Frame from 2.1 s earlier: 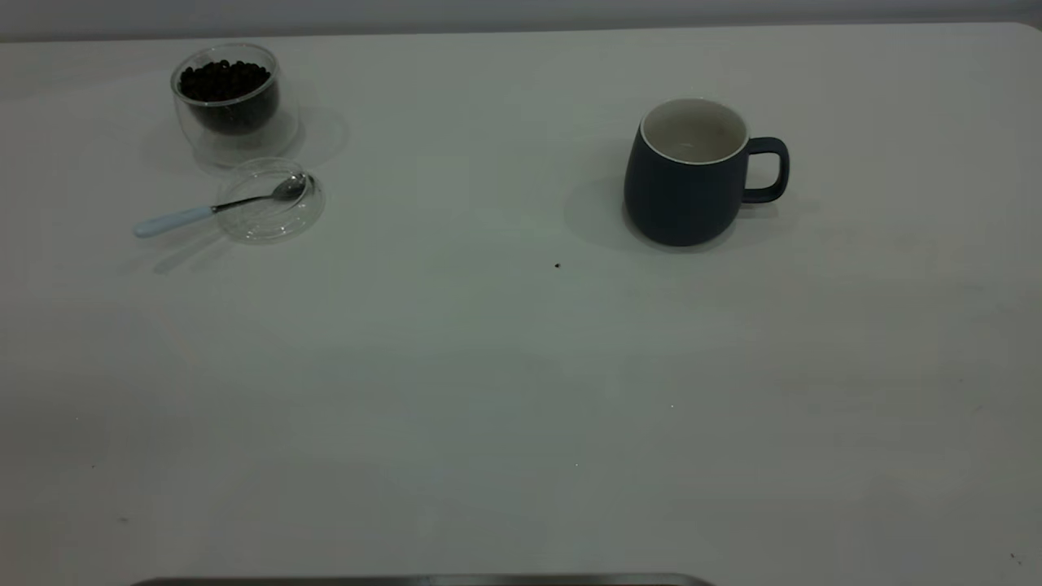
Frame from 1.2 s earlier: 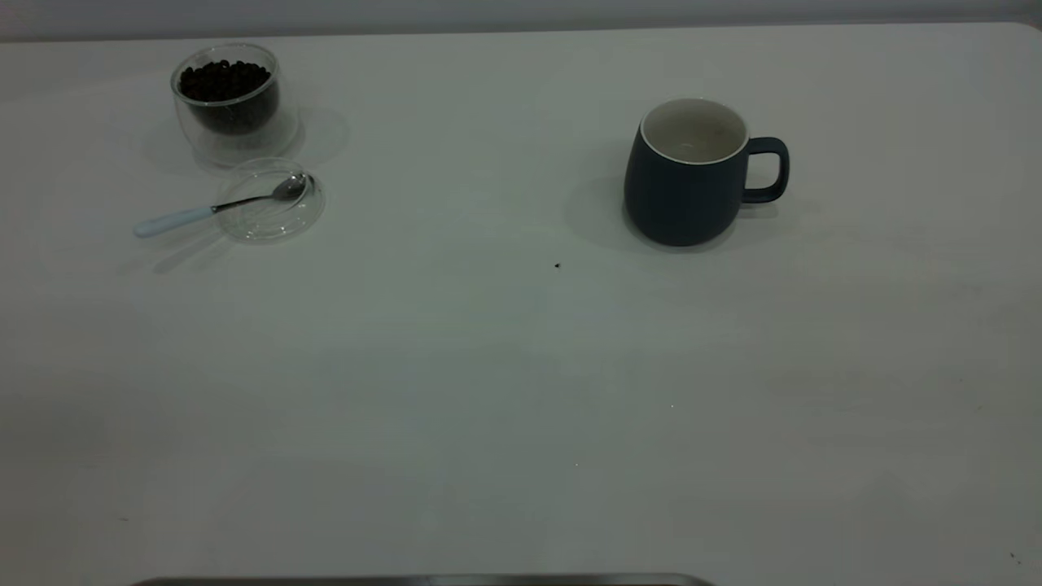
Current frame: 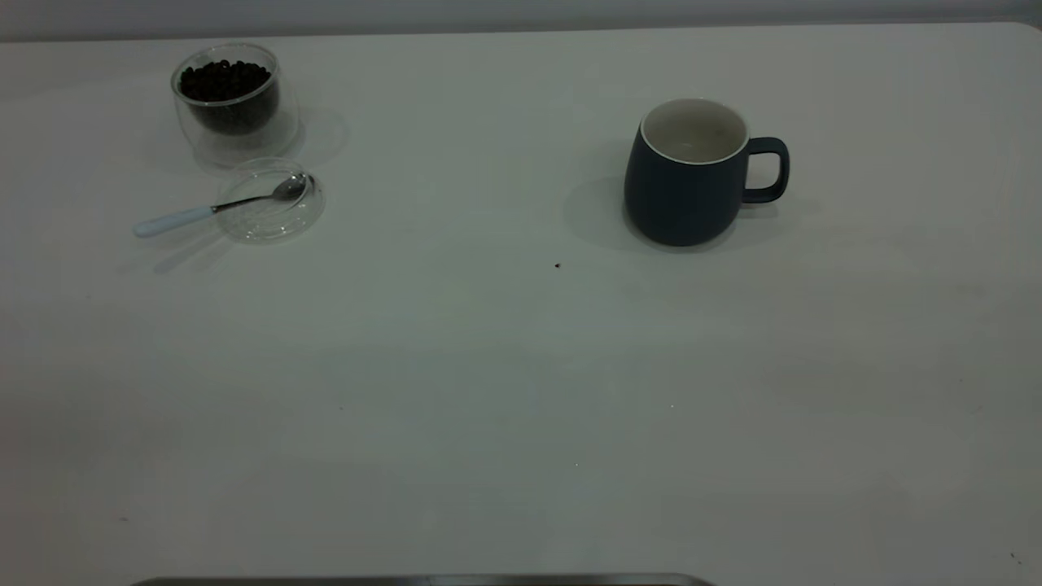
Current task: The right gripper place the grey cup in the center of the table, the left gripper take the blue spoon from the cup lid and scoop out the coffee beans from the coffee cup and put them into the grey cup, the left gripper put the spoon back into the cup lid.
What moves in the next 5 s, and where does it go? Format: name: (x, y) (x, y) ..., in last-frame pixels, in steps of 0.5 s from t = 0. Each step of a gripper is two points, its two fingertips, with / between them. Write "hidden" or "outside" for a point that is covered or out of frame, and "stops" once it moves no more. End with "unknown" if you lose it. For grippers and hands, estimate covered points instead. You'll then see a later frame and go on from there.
dark grey mug: (697, 173) (697, 173) (697, 173) (697, 173) (697, 173) (697, 173) (691, 169) (680, 162) (677, 161) (677, 161) (664, 167)
robot's right gripper: outside outside outside outside outside/(934, 4) (816, 74)/(849, 101) (733, 170)/(765, 197) (684, 166)/(715, 193) (710, 126)/(742, 152) (722, 90)/(755, 106) (713, 129)/(745, 147)

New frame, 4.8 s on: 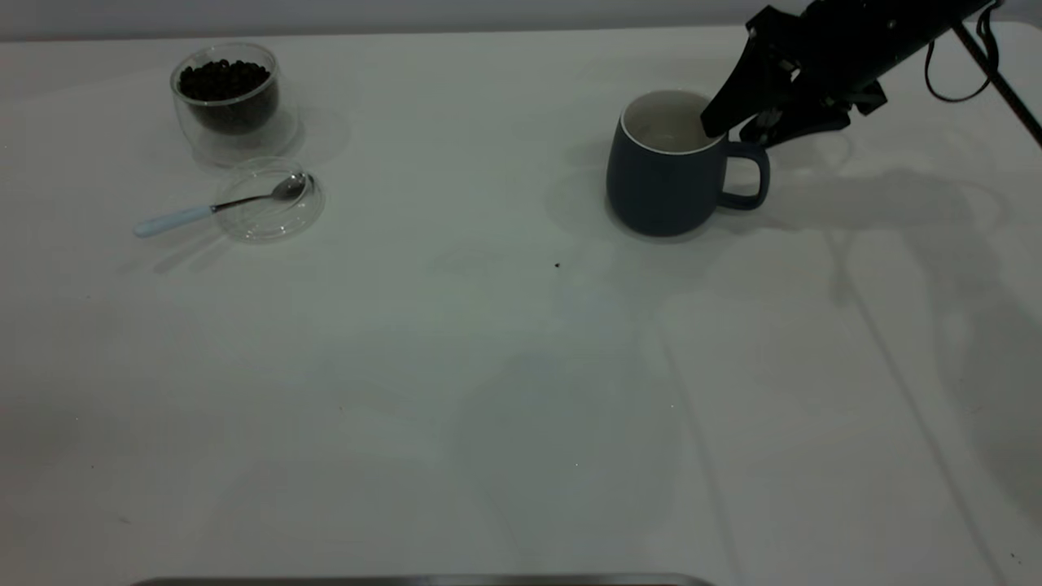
dark grey mug: (677, 164) (643, 170) (575, 181) (526, 186) (501, 188) (491, 190) stops
robot's right gripper: (721, 125)/(753, 142) (678, 134)/(712, 151) (598, 144)/(634, 160) (545, 145)/(583, 161) (514, 144)/(553, 160) (514, 155)/(554, 167) (583, 58)/(621, 68) outside outside outside outside

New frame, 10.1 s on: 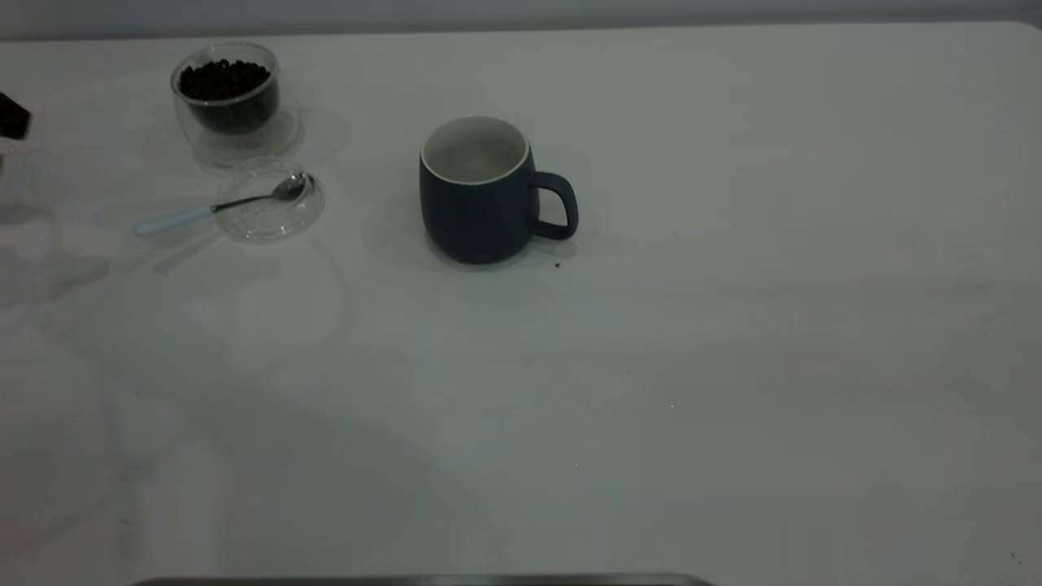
robot's left gripper: outside/(23, 114) (37, 184)/(64, 150) (41, 184)/(69, 148) (75, 183)/(103, 149) (144, 204)/(176, 178) (168, 228)/(199, 202) (175, 224)/(205, 198) (183, 221)/(210, 197) (190, 215)/(202, 205) (201, 212)/(210, 201) (166, 229)/(176, 217)

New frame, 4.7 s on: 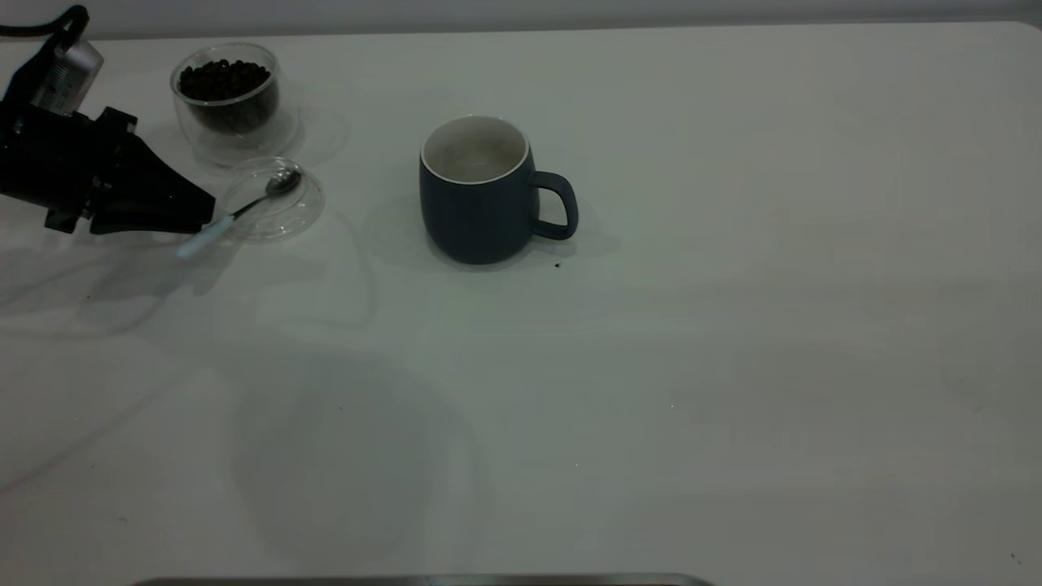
blue-handled spoon: (241, 212) (241, 212) (241, 212) (241, 212) (241, 212) (250, 210) (243, 201) (198, 159) (163, 120) hidden (115, 27)
clear glass lid: (270, 200) (270, 200) (270, 200) (270, 200) (270, 200) (292, 201) (311, 202) stops
robot's left gripper: (201, 212)/(210, 201) (149, 229)/(163, 210) (171, 221)/(191, 190) (207, 246)/(229, 215) (240, 261)/(261, 234) (244, 255)/(253, 244) (235, 222)/(238, 217) (188, 225)/(189, 218) (55, 18)/(58, 11) outside (108, 62)/(112, 59)

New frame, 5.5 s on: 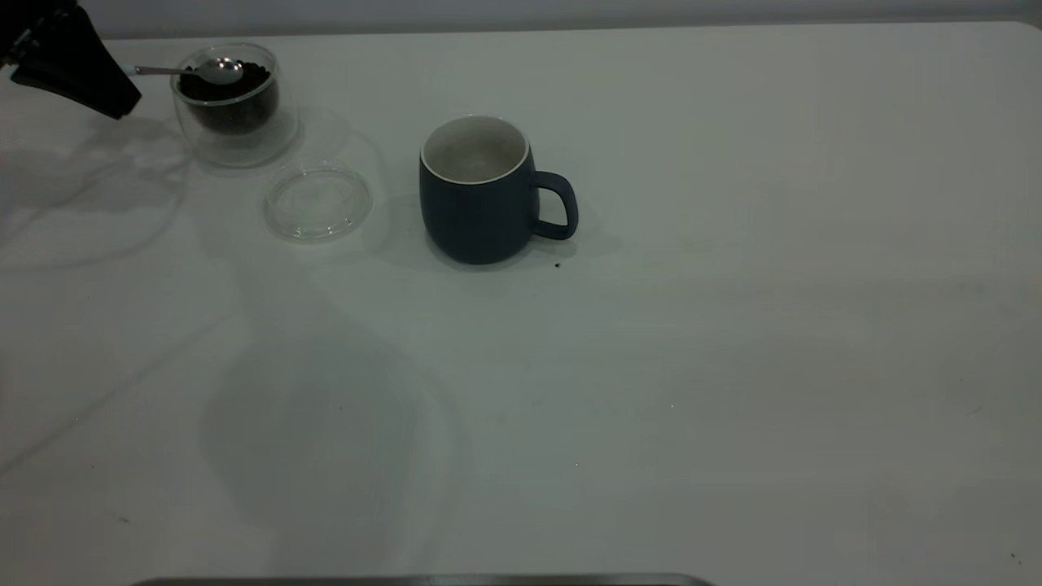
blue-handled spoon: (151, 70) (168, 70) (184, 70) (176, 64) (174, 56) (181, 55) (196, 55) (205, 28) (284, 31) (365, 37) (398, 43)
robot's left gripper: (129, 99)/(134, 96) (161, 122)/(165, 119) (168, 98)/(172, 93) (154, 95)/(158, 90) (162, 79)/(166, 73) (167, 83)/(171, 77) (184, 78)/(188, 72) (196, 54)/(199, 47) (285, 58)/(289, 52) (351, 67)/(355, 61) (382, 73)/(387, 67)

